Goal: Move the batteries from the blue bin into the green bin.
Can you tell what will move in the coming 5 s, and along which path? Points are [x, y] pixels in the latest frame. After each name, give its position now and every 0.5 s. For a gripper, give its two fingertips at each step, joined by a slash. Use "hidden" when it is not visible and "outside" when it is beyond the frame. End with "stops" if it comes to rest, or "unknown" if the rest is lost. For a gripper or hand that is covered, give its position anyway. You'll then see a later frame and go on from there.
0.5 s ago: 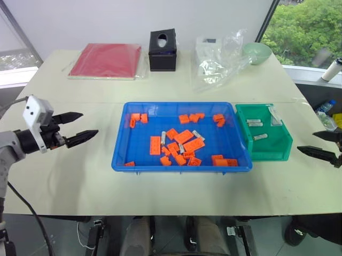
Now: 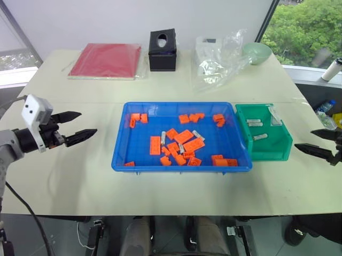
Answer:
white battery: [163, 138] [162, 138] [161, 138] [160, 138] [160, 138] [180, 134] [256, 117] [261, 139] hidden hidden hidden
white battery: [181, 148] [180, 148] [179, 148] [178, 148] [179, 148] [183, 147] [184, 147] [182, 147] [183, 147] [188, 146] [219, 145]
white battery: [260, 137] hidden hidden [257, 135] [257, 135] [258, 136] [258, 136] [253, 132] hidden hidden hidden
long orange brick: [155, 146] [154, 146] [153, 146] [152, 146] [147, 146] stops
small orange brick: [166, 151] [165, 151] [164, 151] [163, 151] [165, 151] [169, 149] [170, 148] [168, 149] [169, 148] [166, 149] [155, 155]
left gripper: [82, 114]/[97, 130] [95, 116]/[109, 135] [109, 119]/[121, 140] [118, 122]/[129, 145] [120, 122]/[131, 146] [132, 120]/[141, 146] [150, 115]/[156, 142] [155, 117]/[160, 143] [152, 119]/[157, 144] [150, 117]/[156, 143] [151, 116]/[157, 141]
right gripper: [310, 132]/[294, 145] [254, 125]/[242, 140] [199, 117]/[190, 136] [164, 122]/[158, 139] [160, 133]/[155, 150] [180, 129]/[173, 142] [257, 106]/[243, 116] [250, 104]/[232, 118] [191, 132]/[180, 145] [192, 138]/[185, 150] [226, 132]/[215, 143]

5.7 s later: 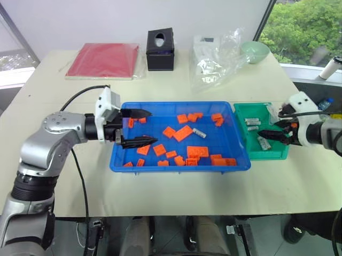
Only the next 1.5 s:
white battery: [199, 133] [202, 130] [205, 127] [230, 111]
long orange brick: [183, 133] [181, 136] [178, 139] [178, 140]
right gripper: [273, 123]/[257, 133] [254, 119]/[238, 129] [227, 121]/[218, 129] [233, 110]/[228, 116]

